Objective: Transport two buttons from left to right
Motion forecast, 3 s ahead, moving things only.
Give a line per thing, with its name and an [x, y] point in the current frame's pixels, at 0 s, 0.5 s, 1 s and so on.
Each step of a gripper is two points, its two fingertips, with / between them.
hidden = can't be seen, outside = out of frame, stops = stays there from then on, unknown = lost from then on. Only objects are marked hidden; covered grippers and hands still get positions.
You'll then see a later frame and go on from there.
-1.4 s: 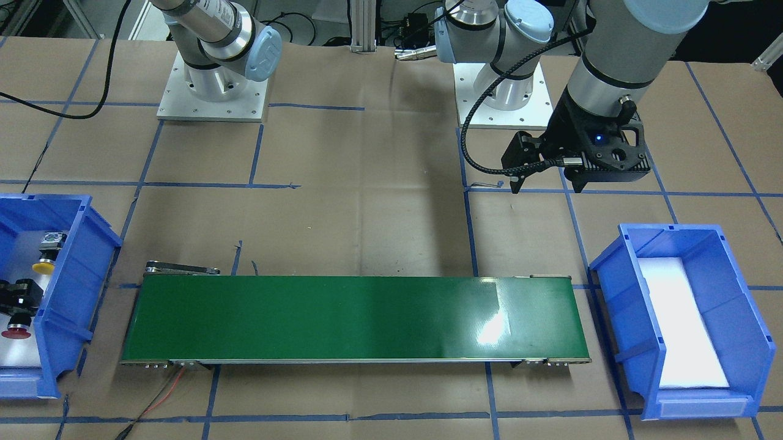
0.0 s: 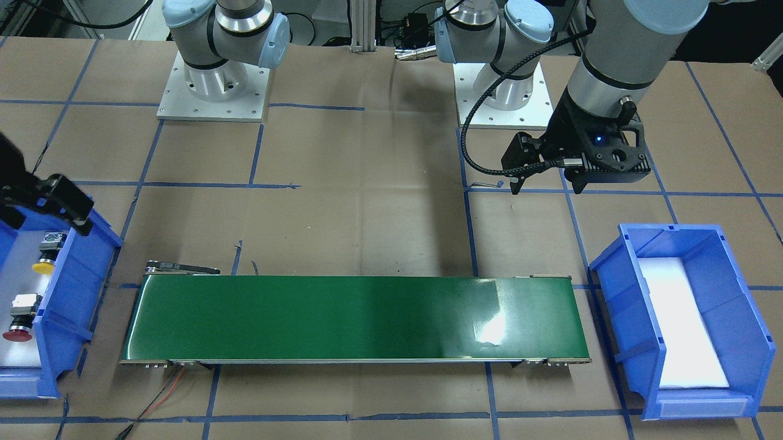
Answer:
robot's right gripper: [85, 230]/[22, 224] [166, 181]/[101, 175] [218, 170]/[156, 166] [227, 152]/[166, 150] stops

